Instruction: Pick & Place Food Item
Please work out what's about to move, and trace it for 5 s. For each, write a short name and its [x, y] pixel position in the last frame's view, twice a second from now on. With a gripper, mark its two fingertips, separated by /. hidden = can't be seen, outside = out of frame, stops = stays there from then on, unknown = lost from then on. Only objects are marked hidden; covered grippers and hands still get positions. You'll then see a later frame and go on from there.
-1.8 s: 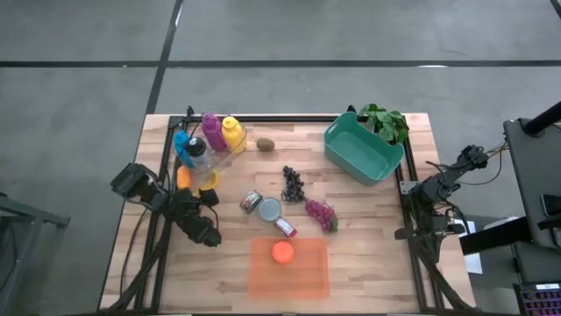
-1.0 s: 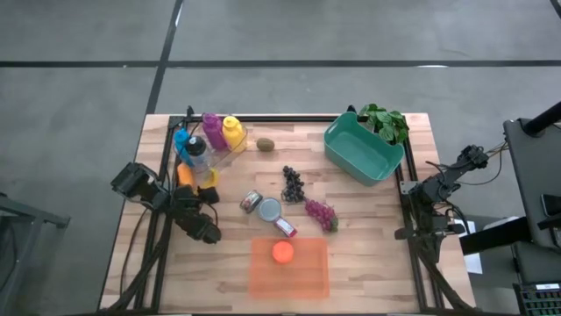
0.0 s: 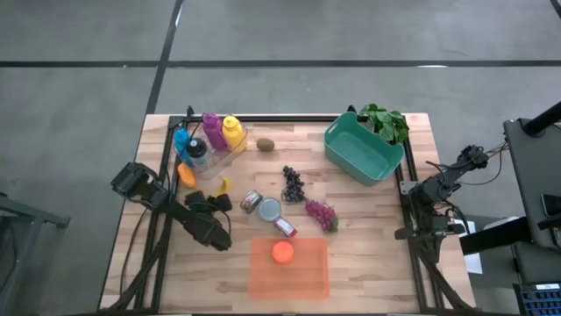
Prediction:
yellow banana: [216, 193] [229, 211] stops
robot's left gripper: [204, 199]/[211, 197] [205, 200]/[213, 198] [191, 190]/[198, 188] [185, 187]/[199, 183] [191, 178]/[205, 176] [198, 183]/[212, 181] [200, 184]/[215, 183] [195, 184]/[210, 184] [193, 186]/[207, 189] [192, 187]/[206, 189] [189, 188]/[203, 186]

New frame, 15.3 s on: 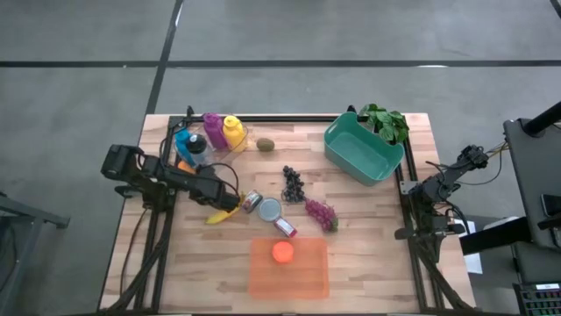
robot's left gripper: [189, 180]/[199, 183] [184, 174]/[194, 178] [182, 177]/[192, 181] [184, 175]/[193, 178] [186, 178]/[195, 183] [192, 182]/[200, 187] [204, 181]/[215, 185] [226, 184]/[237, 189] [213, 201]/[224, 205] [241, 188]/[252, 191] [223, 189]/[235, 189]

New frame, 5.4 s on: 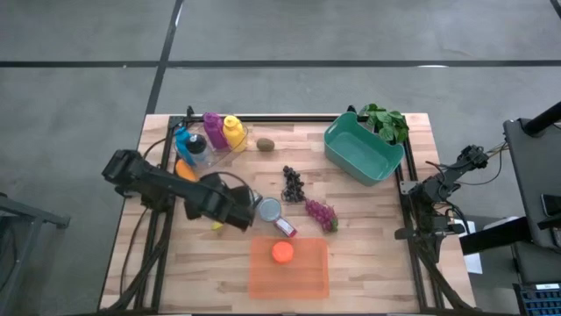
clear plastic bin: [212, 149] [212, 149] [212, 149] [212, 149] [213, 148] [218, 145] [228, 141] [233, 140] stops
blue bottle: [184, 146] [184, 146] [184, 146] [184, 145] [185, 144] [190, 142] [201, 136] [207, 133] stops
clear bottle with black cap: [199, 152] [199, 152] [199, 152] [199, 152] [200, 151] [204, 147] [213, 144] [217, 142] stops
purple bottle: [215, 131] [215, 131] [215, 131] [215, 131] [215, 130] [221, 128] [234, 126] [240, 125] stops
yellow bottle: [234, 133] [234, 133] [234, 133] [234, 133] [235, 133] [240, 131] [251, 132] [256, 133] stops
brown kiwi: [265, 145] [265, 145] [265, 145] [265, 145] [265, 145] [265, 145] [269, 147] [274, 149] stops
robot's left gripper: [215, 201]/[227, 198] [205, 195]/[216, 194] [196, 185]/[207, 186] [193, 181]/[204, 182] [196, 176]/[206, 178] [201, 169]/[211, 171] [209, 164]/[219, 165] [211, 166]/[221, 167] [186, 176]/[199, 173] [182, 179]/[197, 173] [187, 185]/[199, 175]

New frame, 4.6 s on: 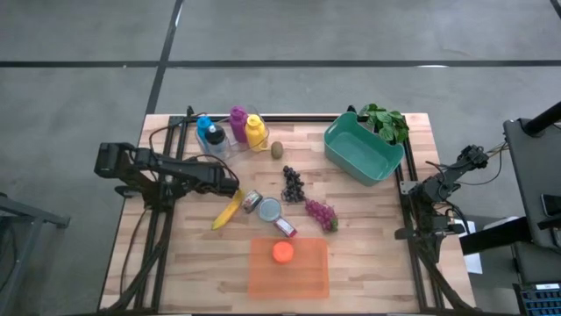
robot's left gripper: [187, 180]/[202, 174] [187, 182]/[199, 172] [183, 184]/[195, 174] [188, 184]/[199, 175] [193, 181]/[205, 173] [186, 177]/[200, 169] [186, 178]/[198, 170] [190, 177]/[198, 172] [197, 176]/[204, 173] [197, 183]/[205, 180] [208, 197]/[217, 195]

